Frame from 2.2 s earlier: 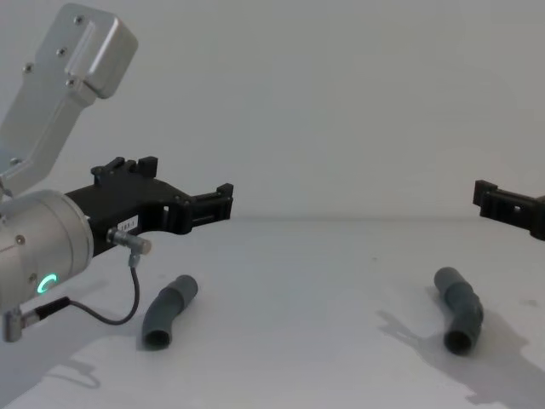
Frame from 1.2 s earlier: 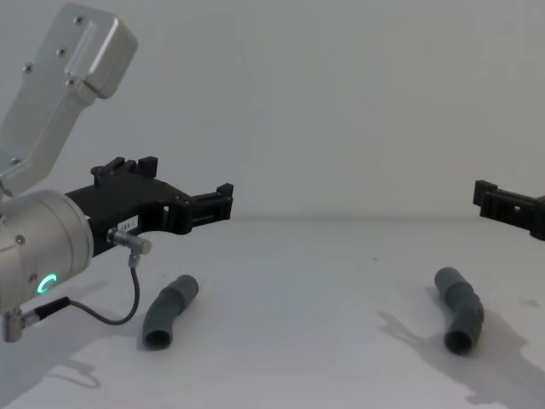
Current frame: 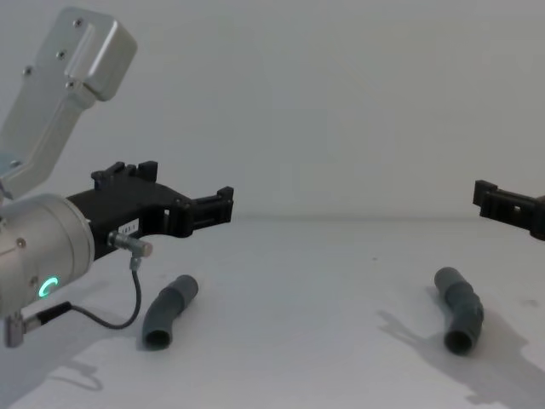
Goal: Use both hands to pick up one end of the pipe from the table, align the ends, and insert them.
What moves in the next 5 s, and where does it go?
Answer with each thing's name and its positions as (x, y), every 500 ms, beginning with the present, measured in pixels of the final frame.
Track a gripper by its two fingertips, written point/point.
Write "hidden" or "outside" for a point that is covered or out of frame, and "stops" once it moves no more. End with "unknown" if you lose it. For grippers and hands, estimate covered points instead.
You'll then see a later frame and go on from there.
left gripper: (227, 199)/(149, 172) (223, 234)/(142, 215) (209, 267)/(124, 256) (183, 268)/(97, 261) (181, 259)/(97, 254) (188, 272)/(106, 265) (200, 281)/(122, 273) (217, 292)/(140, 281) (227, 301)/(152, 289) (227, 299)/(154, 289) (228, 304)/(154, 296)

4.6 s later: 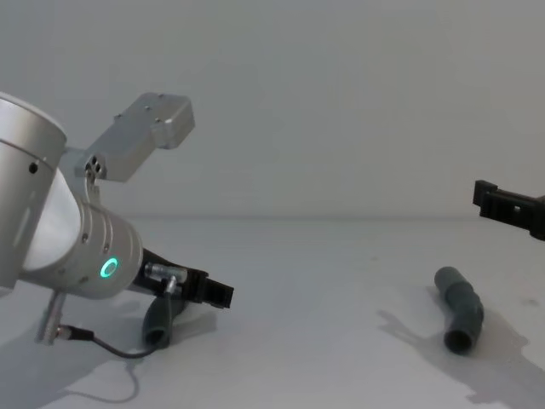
left gripper: (227, 298)/(154, 289) (228, 306)/(154, 297) (220, 311)/(153, 302) (211, 315)/(152, 306) (205, 317)/(154, 309) (200, 318)/(157, 310) (196, 318)/(160, 311) (192, 317)/(162, 311) (188, 316)/(164, 311) stops
right gripper: (479, 193)/(543, 175) (479, 193)/(543, 175) (479, 193)/(543, 175) (479, 193)/(543, 175) (479, 193)/(543, 175) (479, 193)/(543, 175) (479, 193)/(543, 175) (478, 194)/(543, 176) (471, 214)/(543, 201) (462, 243)/(541, 230) (455, 266)/(533, 250)

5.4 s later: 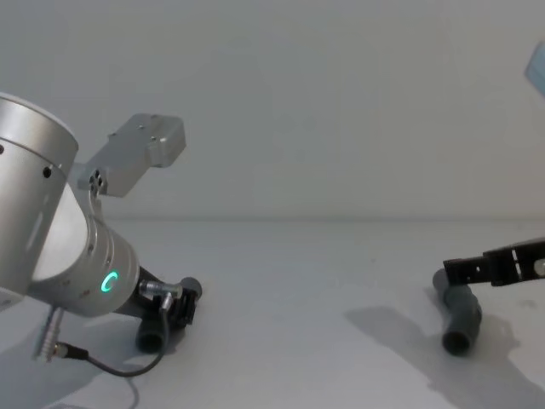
right gripper: (449, 272)/(524, 258) (445, 288)/(519, 276) (441, 303)/(514, 294) (434, 306)/(508, 297) (428, 308)/(502, 300) (421, 309)/(496, 302) (419, 311)/(495, 304) (419, 311)/(495, 305) (425, 315)/(491, 309) (441, 316)/(481, 310) (451, 315)/(476, 308)

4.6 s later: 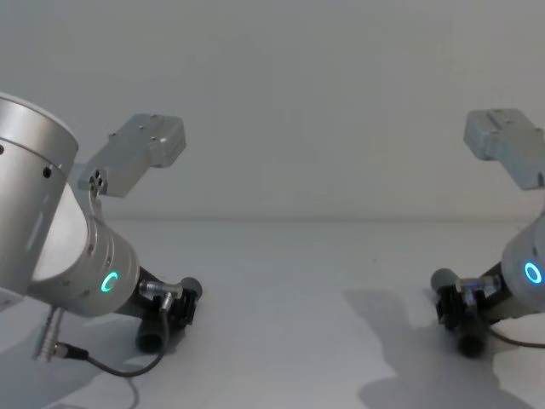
gray pipe with white connector: (169, 313) (169, 313) (173, 300) (188, 235) (214, 186) (229, 174) (245, 163) (254, 156) (251, 149) (254, 140) (252, 146)
gray corrugated pipe: (462, 311) (465, 313) (466, 311) (466, 311) (466, 311) (463, 289) (460, 267) (454, 245) (440, 235) (429, 227) (427, 221)
left gripper: (186, 316)/(164, 311) (186, 316)/(164, 311) (192, 302)/(170, 296) (203, 244)/(184, 230) (221, 202)/(206, 182) (234, 191)/(219, 170) (246, 181)/(231, 157) (252, 176)/(237, 150) (247, 168)/(234, 141) (250, 160)/(237, 131) (245, 165)/(235, 134)
right gripper: (445, 316)/(479, 310) (452, 315)/(475, 308) (453, 314)/(476, 307) (453, 314)/(476, 307) (453, 314)/(476, 307) (451, 296)/(474, 285) (450, 277)/(471, 264) (444, 258)/(466, 243) (432, 250)/(455, 234) (425, 245)/(449, 228) (425, 240)/(449, 221)

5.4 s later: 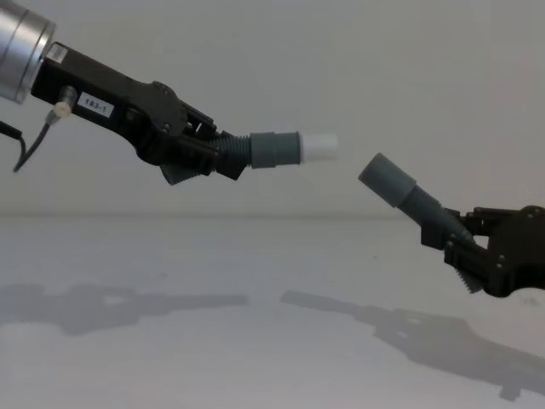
left gripper: (239, 171)/(233, 139) (230, 169)/(226, 136) (230, 167)/(227, 134) (227, 167)/(227, 133) (228, 163)/(228, 130) (230, 162)/(231, 130) (234, 164)/(235, 131) (234, 165)/(236, 132) (239, 163)/(243, 130) (239, 161)/(246, 129) (235, 158)/(244, 125)

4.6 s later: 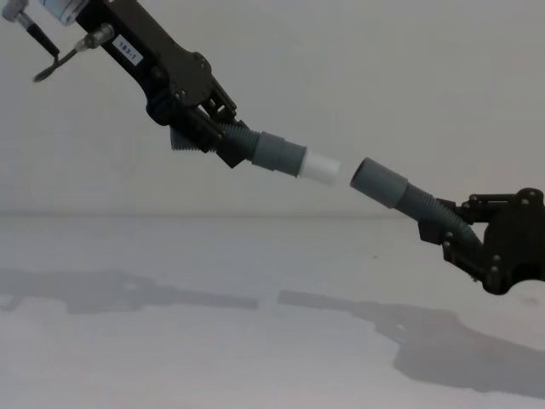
gray pipe with white connector: (255, 149) (250, 146) (258, 140) (267, 139) (271, 141) (273, 142) (274, 140) (275, 138) (275, 139) (276, 139) (284, 134)
gray corrugated pipe: (422, 210) (422, 210) (419, 212) (418, 207) (420, 203) (421, 202) (420, 205) (420, 208) (419, 200) (419, 190) (420, 181)
left gripper: (238, 161)/(246, 129) (234, 158)/(244, 124) (242, 152)/(251, 118) (251, 151)/(261, 118) (254, 152)/(263, 119) (256, 153)/(265, 119) (256, 151)/(266, 117) (257, 149)/(267, 115) (258, 152)/(268, 118) (259, 153)/(269, 119) (265, 146)/(276, 113)
right gripper: (423, 232)/(443, 206) (423, 232)/(443, 206) (421, 234)/(439, 208) (419, 230)/(438, 204) (420, 226)/(439, 200) (421, 225)/(439, 199) (421, 228)/(439, 201) (421, 231)/(439, 204) (421, 224)/(439, 197) (421, 214)/(440, 187) (422, 204)/(440, 177)

